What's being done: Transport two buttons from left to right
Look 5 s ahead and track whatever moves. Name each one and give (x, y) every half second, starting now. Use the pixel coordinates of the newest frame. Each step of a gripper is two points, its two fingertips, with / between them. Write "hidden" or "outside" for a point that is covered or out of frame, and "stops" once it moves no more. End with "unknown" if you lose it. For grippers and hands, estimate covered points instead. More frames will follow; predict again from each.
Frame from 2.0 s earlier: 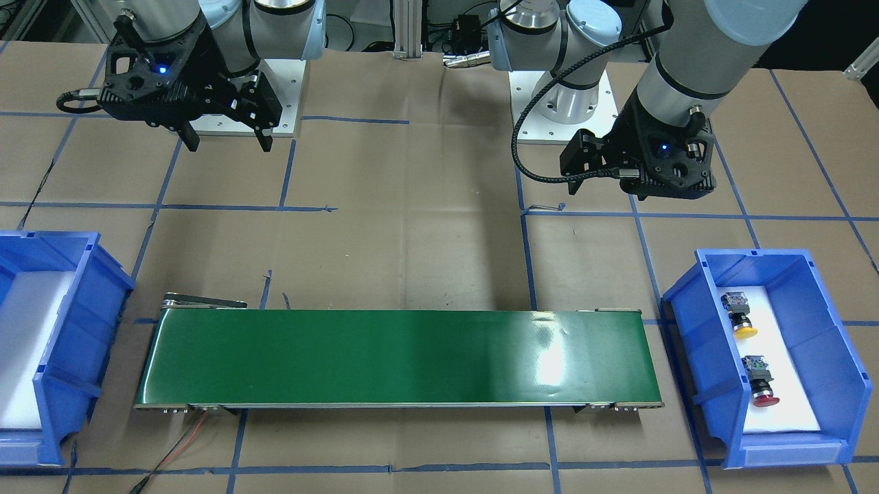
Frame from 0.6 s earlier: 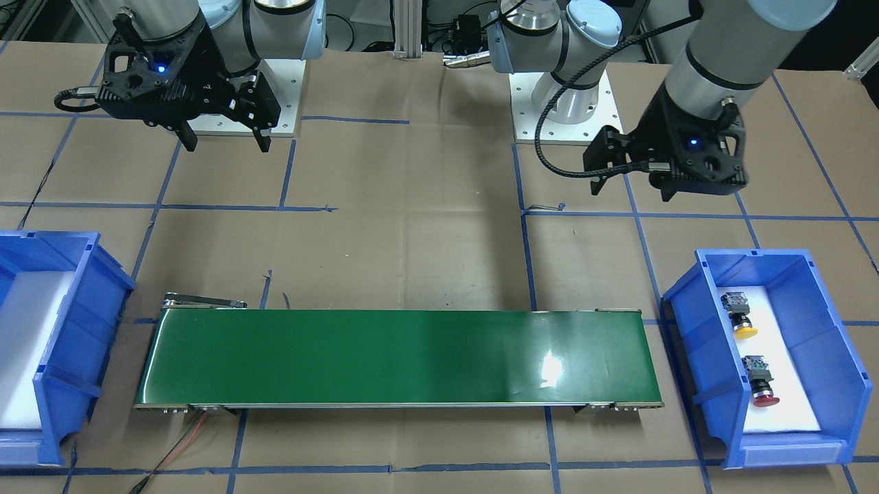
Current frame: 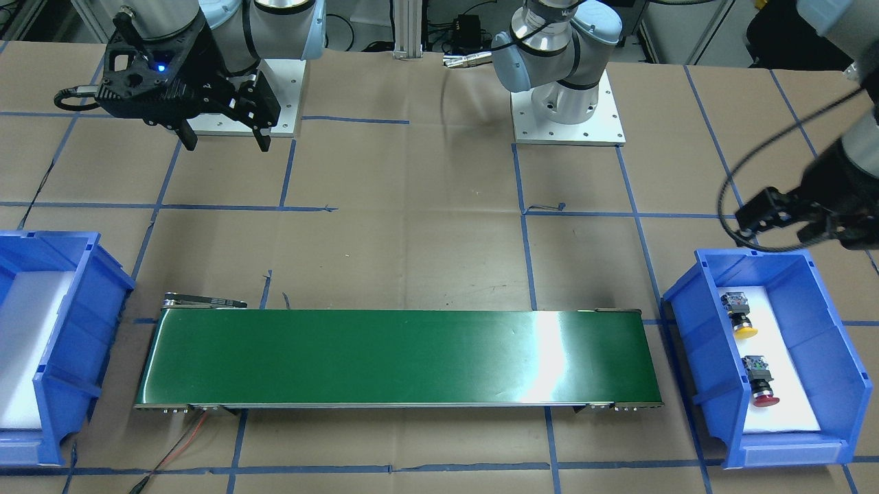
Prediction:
yellow push button: (739, 314) (739, 314) (739, 314) (739, 314) (740, 314) (741, 313) (759, 302) (796, 280) (815, 271) (722, 282) (642, 299)
robot's left gripper: (797, 240)/(738, 241) (834, 263)/(779, 263) (816, 290)/(764, 290) (783, 313)/(734, 311) (760, 318)/(714, 315) (753, 318)/(718, 317) (753, 319)/(733, 318) (787, 291)/(765, 290) (823, 273)/(798, 271) (740, 284)/(713, 282) (629, 292)/(603, 290)

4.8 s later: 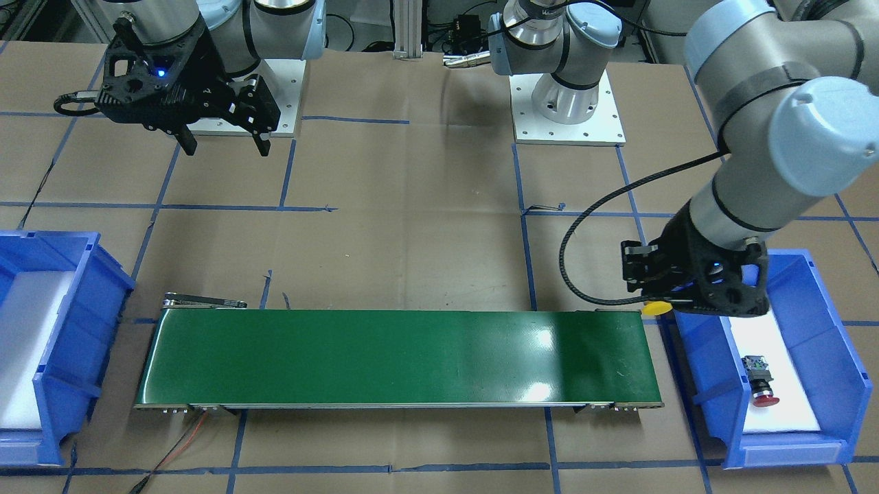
yellow push button: (652, 290) (626, 314) (600, 338) (574, 360) (559, 360) (544, 360) (529, 360) (515, 359) (501, 358) (487, 358) (473, 359)
robot's left gripper: (659, 287)/(632, 285) (607, 323)/(583, 321) (595, 351)/(571, 349) (598, 356)/(557, 352) (623, 343)/(564, 339) (661, 298)/(596, 295) (755, 294)/(688, 290) (847, 295)/(786, 290) (856, 320)/(800, 316) (829, 346)/(775, 342) (798, 358)/(748, 354)

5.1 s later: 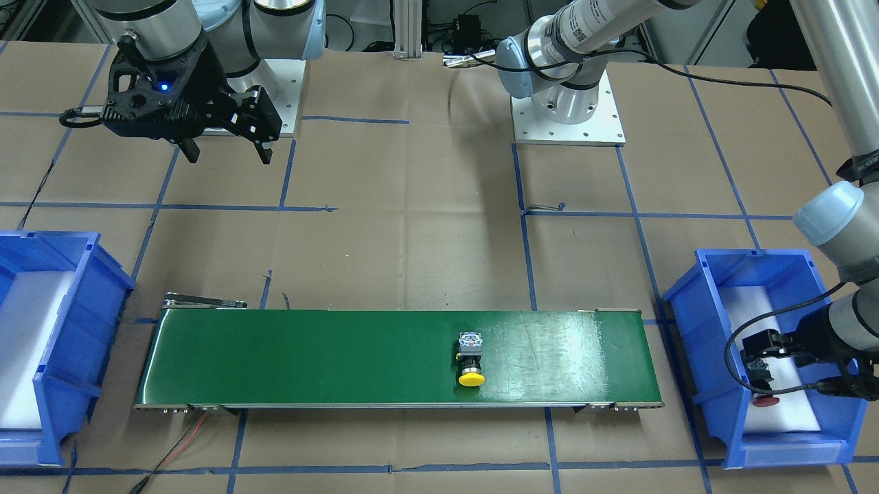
yellow push button: (470, 360) (456, 360) (441, 360) (427, 360) (413, 360) (399, 360) (385, 360) (371, 360) (357, 360) (342, 360) (328, 360)
red push button: (760, 380) (760, 380) (773, 370) (799, 353) (825, 335) (777, 326) (723, 317) (669, 309) (626, 328) (600, 342) (588, 350)
robot's left gripper: (794, 361)/(745, 357) (787, 374)/(737, 369) (778, 378)/(747, 376) (784, 379)/(761, 377) (825, 337)/(800, 335) (846, 288)/(819, 287) (786, 295)/(759, 295) (682, 298)/(655, 297) (624, 308)/(599, 308) (609, 335)/(586, 334) (605, 342)/(581, 342)
robot's right gripper: (266, 159)/(200, 158) (266, 160)/(201, 159) (267, 160)/(202, 159) (267, 160)/(202, 160) (267, 160)/(202, 160) (267, 161)/(202, 161) (268, 169)/(203, 169) (273, 213)/(210, 213) (280, 270)/(219, 270) (288, 298)/(230, 298) (290, 315)/(233, 315)

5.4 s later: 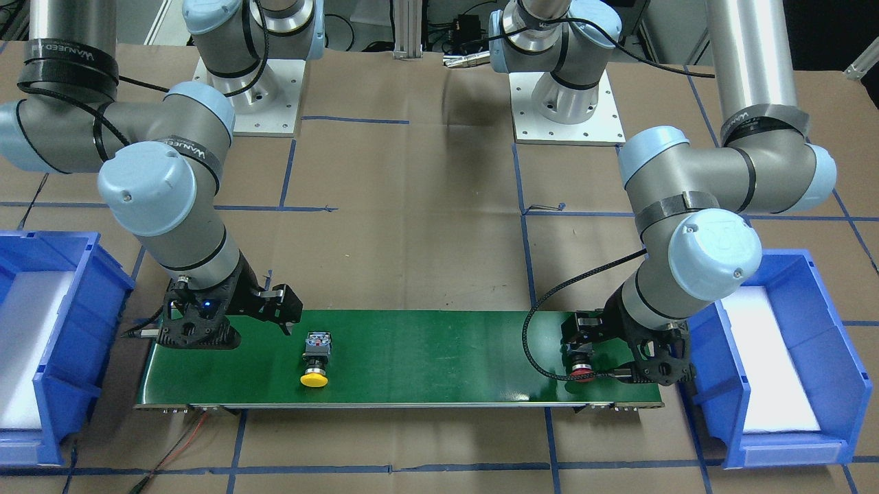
yellow push button: (316, 360) (301, 360) (286, 360) (272, 360) (240, 354) (144, 325) (49, 297) hidden hidden (30, 301) (38, 301)
red push button: (580, 357) (566, 356) (552, 356) (539, 355) (524, 355) (510, 355) (496, 355) (481, 355) (467, 355) (452, 355) (437, 355)
robot's left gripper: (623, 341)/(575, 342) (642, 301)/(583, 302) (637, 217)/(573, 216) (631, 187)/(567, 180) (642, 191)/(577, 184) stops
robot's right gripper: (289, 327)/(231, 327) (292, 333)/(235, 333) (299, 344)/(244, 344) (303, 346)/(249, 347) (287, 348)/(251, 347) (212, 336)/(185, 333) (86, 287)/(54, 285) (11, 265)/outside (33, 284)/(6, 286) (59, 291)/(33, 292) (68, 290)/(43, 292)

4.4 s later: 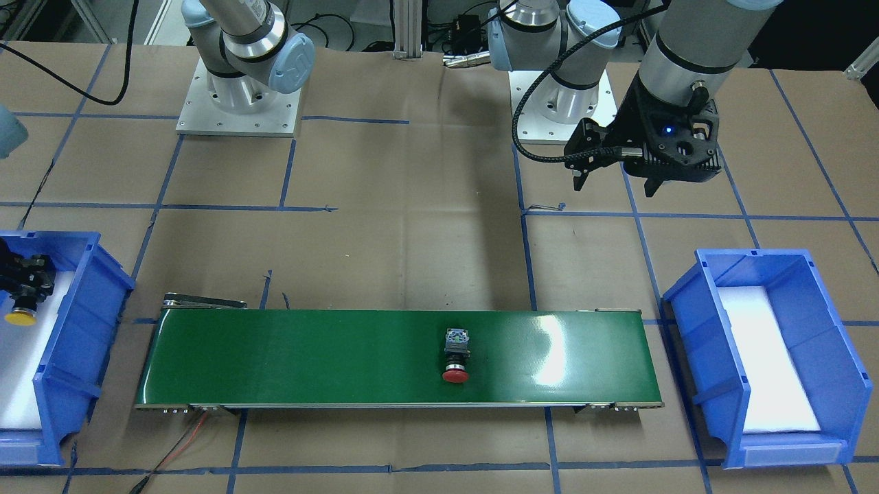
yellow push button: (27, 301) (36, 301) (45, 302) stops
red push button: (456, 355) (441, 355) (425, 355) (410, 355) (394, 355) (379, 355) (364, 355) (349, 355) (335, 355) (319, 356) (304, 357)
robot's right gripper: (52, 291)/(27, 293) (69, 290)/(45, 291) (73, 291)/(29, 294) (25, 297)/outside (35, 276)/outside (219, 280)/(143, 278) (269, 305)/(201, 304) (291, 324)/(230, 324) (304, 329)/(246, 330) (311, 344)/(254, 345) (314, 349)/(258, 349)

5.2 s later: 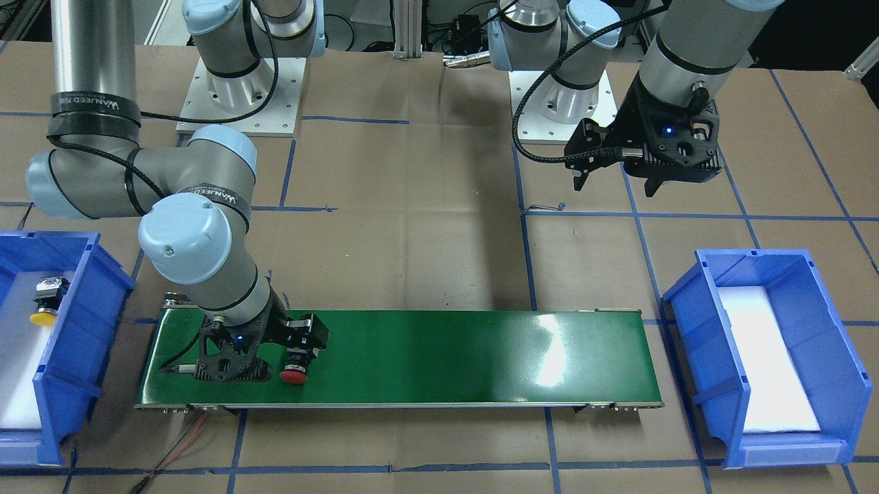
red push button: (297, 357) (254, 351) (211, 344) (184, 340) hidden hidden hidden hidden (19, 369) stops
robot's right gripper: (315, 350)/(259, 350) (310, 350)/(262, 350) (275, 348)/(249, 347) (148, 328)/(118, 326) outside outside (24, 370)/outside (42, 362)/(16, 369) (44, 358)/(5, 368) (24, 346)/outside (10, 298)/outside

